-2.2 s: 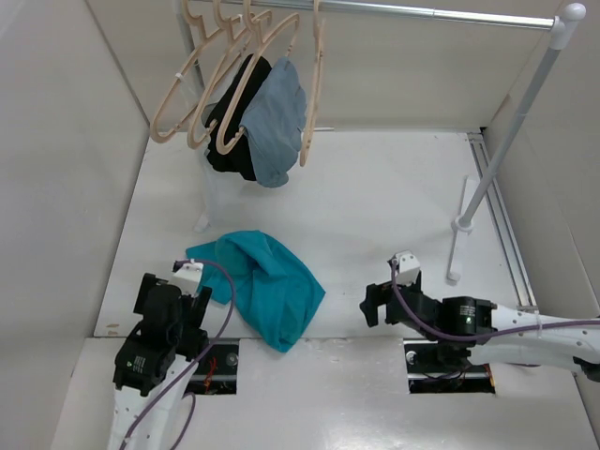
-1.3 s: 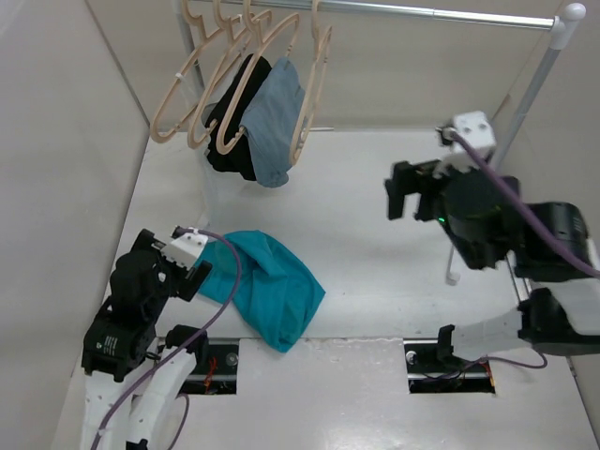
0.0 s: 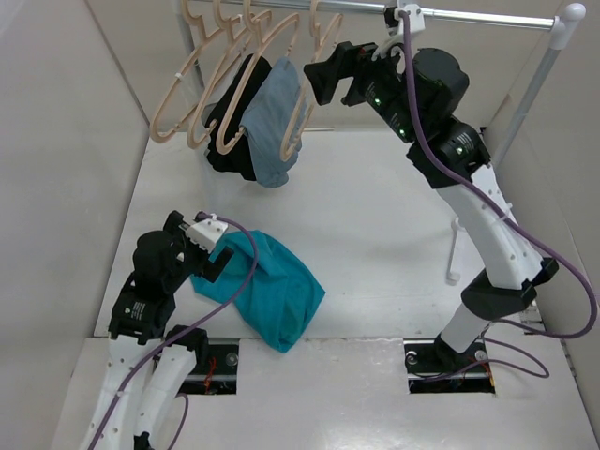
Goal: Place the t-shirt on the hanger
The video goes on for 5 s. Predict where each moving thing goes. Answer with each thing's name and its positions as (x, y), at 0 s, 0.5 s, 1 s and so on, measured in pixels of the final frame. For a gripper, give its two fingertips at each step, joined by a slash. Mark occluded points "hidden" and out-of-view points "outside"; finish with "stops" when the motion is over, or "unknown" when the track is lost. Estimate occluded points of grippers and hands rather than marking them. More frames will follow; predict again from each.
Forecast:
beige plastic hanger: (310, 80) (311, 77) (302, 66) (315, 71) (321, 107) (328, 181) (332, 239) (333, 258) (328, 253) (327, 242) (328, 238)
robot's left gripper: (190, 227)/(223, 251) (188, 229)/(222, 252) (187, 229)/(221, 252) (187, 229)/(221, 252) (201, 224)/(231, 253) (229, 187)/(248, 226) (284, 197)/(284, 239) (301, 208)/(295, 236) (297, 233)/(295, 241) (295, 236)/(294, 238) (293, 232)/(293, 235)
robot's right gripper: (305, 66)/(344, 57) (287, 86)/(313, 83) (295, 97)/(299, 96) (308, 103)/(313, 102) (326, 156)/(330, 154) (345, 238)/(348, 234) (352, 273)/(354, 269) (354, 283)/(355, 279) (349, 263)/(350, 259) (340, 257)/(352, 227) (315, 239)/(324, 212)

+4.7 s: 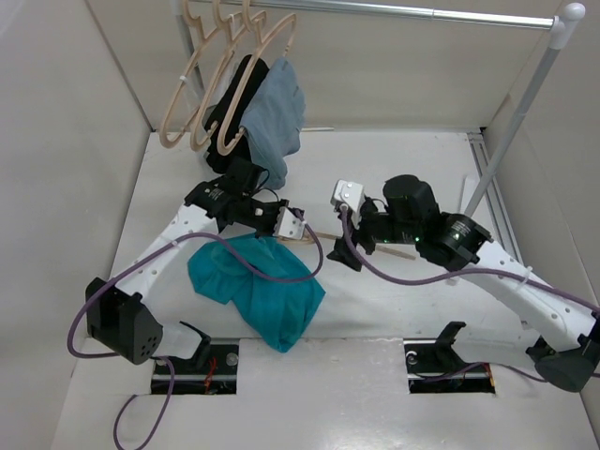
teal t-shirt: (264, 284) (264, 284) (265, 285) (266, 291) (283, 275) (310, 241) (337, 216) (326, 234) (319, 236) stops
beige plastic hanger: (328, 238) (329, 238) (339, 239) (368, 243) (390, 245) (413, 244) (434, 244) (408, 246) (397, 249) (400, 252) (392, 261)
robot's left gripper: (297, 231)/(296, 233) (290, 226)/(289, 229) (297, 197)/(297, 235) (265, 219)/(272, 255) (245, 265)/(245, 267) (308, 186)/(309, 188) (312, 192)/(313, 194) (277, 275)/(276, 287) (286, 262)/(293, 278) (294, 271)/(296, 278) (282, 269)/(283, 271)
robot's right gripper: (327, 253)/(338, 217) (309, 236)/(314, 221) (326, 236)/(332, 223) (350, 256)/(356, 245) (364, 258)/(371, 247) (388, 250)/(398, 241) (405, 240)/(417, 232) (379, 250)/(389, 240) (369, 258)/(376, 246) (375, 264)/(382, 252) (369, 271)/(375, 259)

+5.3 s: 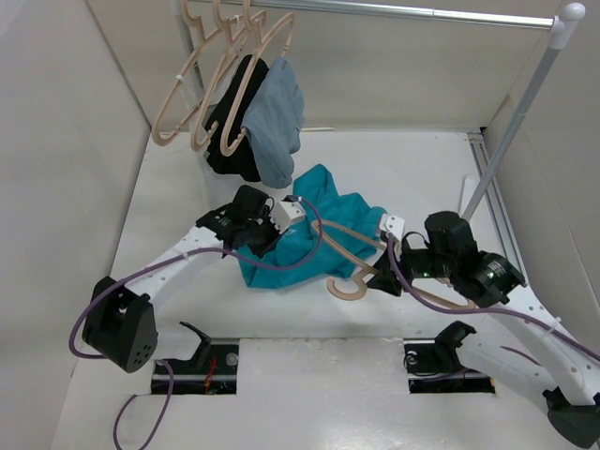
beige plastic hanger: (383, 268) (366, 278) (358, 284) (351, 287) (333, 284) (307, 275) (305, 270) (302, 265) stops
robot's left gripper: (274, 247)/(275, 248) (275, 240)/(276, 242) (273, 244)/(274, 246) (274, 245)/(275, 246) (275, 248)/(276, 249) (289, 244)/(290, 246) (279, 234)/(286, 248) (237, 213)/(242, 238) (245, 240)/(245, 270) (262, 255)/(259, 267) (271, 253)/(271, 257)
robot's right gripper: (365, 284)/(368, 271) (348, 298)/(349, 286) (348, 298)/(348, 283) (338, 306)/(338, 292) (324, 304)/(325, 291) (300, 291)/(300, 278) (302, 287)/(301, 274) (297, 280)/(297, 268) (297, 282)/(297, 270) (298, 282)/(298, 270) (295, 276)/(294, 264)

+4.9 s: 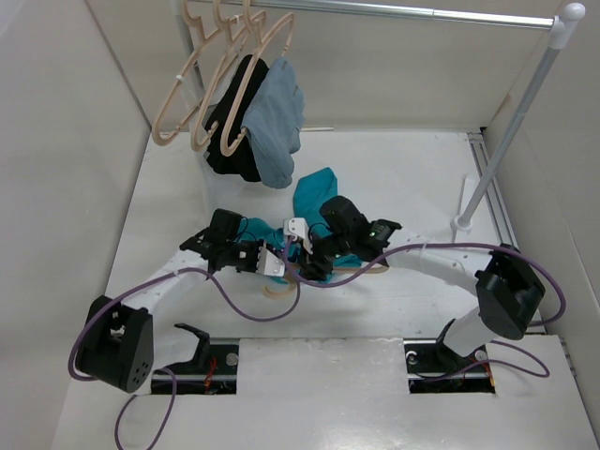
teal t-shirt: (304, 233) (306, 233) (302, 239) (300, 241) (300, 241) (304, 239) (318, 235) (327, 233) (328, 235) (329, 237) (323, 237)
beige plastic hanger: (304, 262) (304, 260) (293, 281) (289, 289) (289, 289) (294, 279) (303, 249) (311, 237) (322, 238) (328, 245) (322, 242)
robot's left gripper: (269, 255)/(268, 261) (270, 255)/(270, 258) (257, 267)/(256, 270) (254, 271)/(253, 274) (255, 272)/(254, 275) (254, 272)/(253, 275) (264, 246)/(264, 249) (265, 236)/(265, 239) (277, 230)/(277, 233) (282, 240)/(282, 243) (285, 240)/(285, 243)
robot's right gripper: (296, 280)/(296, 268) (296, 274)/(296, 262) (327, 247)/(333, 217) (281, 261)/(290, 241) (273, 247)/(278, 238) (322, 242)/(322, 242) (385, 225)/(385, 225) (396, 218)/(396, 218) (359, 213)/(359, 213) (350, 227)/(363, 203) (330, 254)/(333, 230)

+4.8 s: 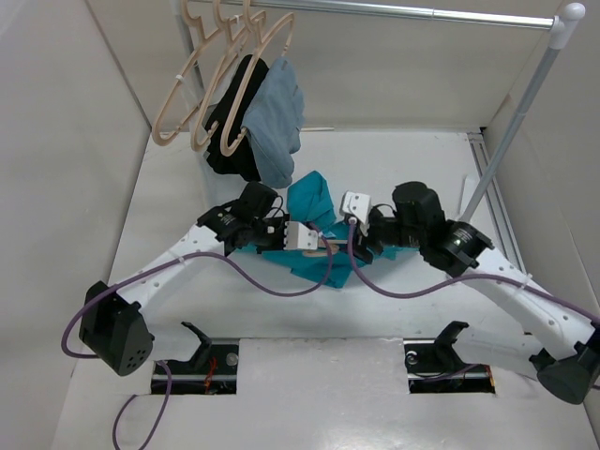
teal t-shirt: (324, 237) (320, 237) (316, 238) (313, 238) (331, 239) (378, 243) (412, 206) (429, 146) (451, 129) (460, 123) (460, 141)
beige plastic hanger: (324, 243) (318, 240) (316, 237) (316, 232) (338, 218) (393, 207) (443, 153) (474, 74) (497, 54) (503, 52) (502, 68)
robot's left gripper: (286, 239)/(286, 242) (283, 239)/(283, 242) (285, 234)/(285, 237) (281, 228)/(281, 231) (268, 195)/(274, 216) (265, 180)/(283, 217) (267, 187)/(285, 223) (264, 194)/(282, 230) stops
robot's right gripper: (338, 248)/(344, 223) (324, 247)/(325, 237) (330, 239)/(336, 220) (330, 236)/(330, 236) (359, 231)/(359, 230) (411, 215)/(412, 215) (447, 192)/(448, 192) (479, 105)/(480, 105) (509, 83)/(511, 83) (494, 78)/(496, 78) (471, 102)/(520, 99)

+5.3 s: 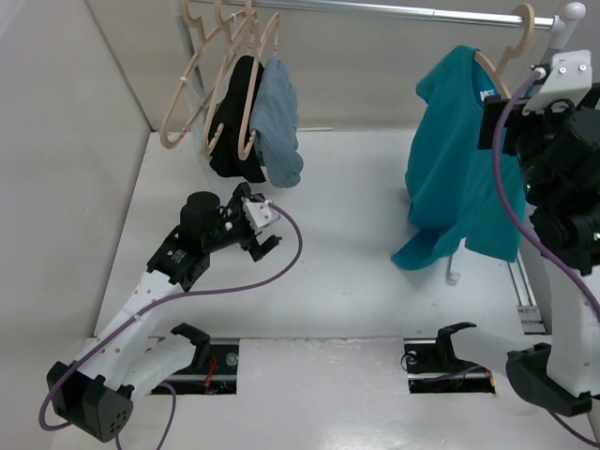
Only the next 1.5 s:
robot's left gripper: (263, 202)/(281, 237) (250, 207)/(272, 239) (220, 225)/(250, 245) (213, 222)/(245, 241)
robot's right gripper: (493, 108)/(553, 101) (387, 154)/(426, 121) (341, 284)/(361, 258) (332, 273)/(354, 252)

